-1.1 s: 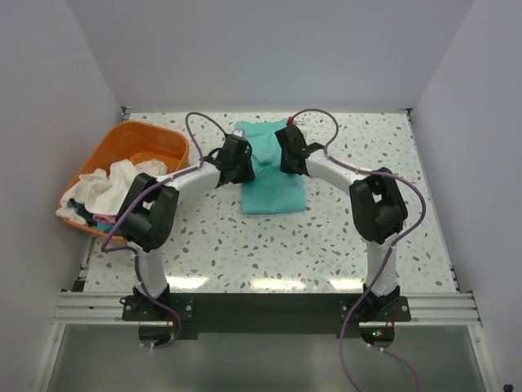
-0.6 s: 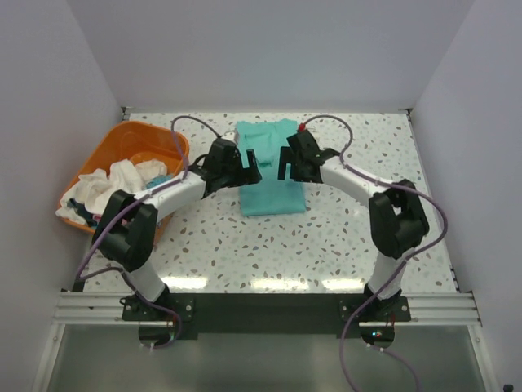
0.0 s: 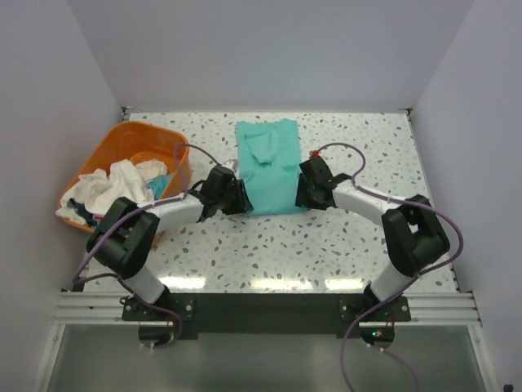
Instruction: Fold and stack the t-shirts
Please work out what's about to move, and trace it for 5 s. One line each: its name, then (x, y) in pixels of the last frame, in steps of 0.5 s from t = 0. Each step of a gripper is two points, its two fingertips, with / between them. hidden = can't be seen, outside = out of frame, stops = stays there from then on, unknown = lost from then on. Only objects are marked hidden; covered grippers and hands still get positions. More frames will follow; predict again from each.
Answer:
teal t-shirt: (271, 167) (268, 171) (278, 208) (281, 199) (281, 188) (281, 182) (279, 180) (279, 180) (278, 178) stops
robot's left gripper: (244, 209)/(252, 207) (251, 217)/(251, 217) (258, 254)/(259, 255) (260, 220)/(260, 220) (258, 187)/(258, 187) (251, 171)/(251, 171) (239, 157)/(260, 150) (254, 166)/(275, 162) (246, 170)/(267, 165) (239, 164)/(261, 161) (211, 200)/(235, 197)
robot's right gripper: (299, 204)/(311, 206) (300, 211)/(300, 211) (318, 245)/(318, 245) (325, 208)/(325, 208) (315, 167)/(315, 167) (302, 151)/(302, 151) (281, 143)/(305, 149) (275, 153)/(297, 159) (269, 154)/(290, 157) (281, 142)/(305, 140) (294, 163)/(309, 160)

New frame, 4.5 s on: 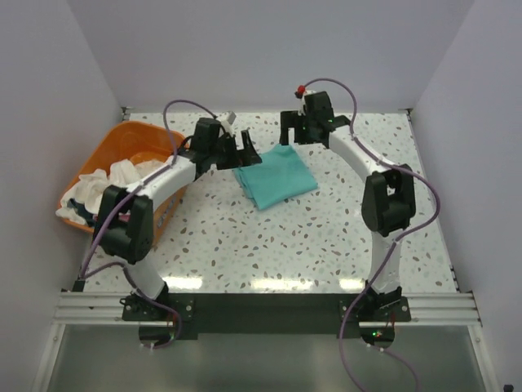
teal t-shirt: (276, 176) (277, 175) (279, 174) (320, 171) (372, 178) (387, 183) (390, 186) (390, 186) (390, 187) (390, 190) (389, 191)
robot's left gripper: (239, 164)/(261, 160) (211, 200)/(235, 197) (203, 213)/(227, 209) (197, 215)/(223, 210) (198, 206)/(224, 202) (197, 207)/(224, 203) (197, 209)/(223, 205) (195, 206)/(221, 202) (193, 207)/(219, 203) (188, 208)/(215, 204) (181, 203)/(209, 197)
robot's right gripper: (281, 141)/(305, 140) (294, 163)/(309, 160) (300, 167)/(301, 167) (348, 165)/(348, 165) (406, 175)/(406, 175) (417, 174)/(417, 174) (404, 171)/(433, 175) (368, 175)/(396, 176) (364, 198)/(391, 198) (367, 207)/(395, 208) (364, 168)/(394, 177)

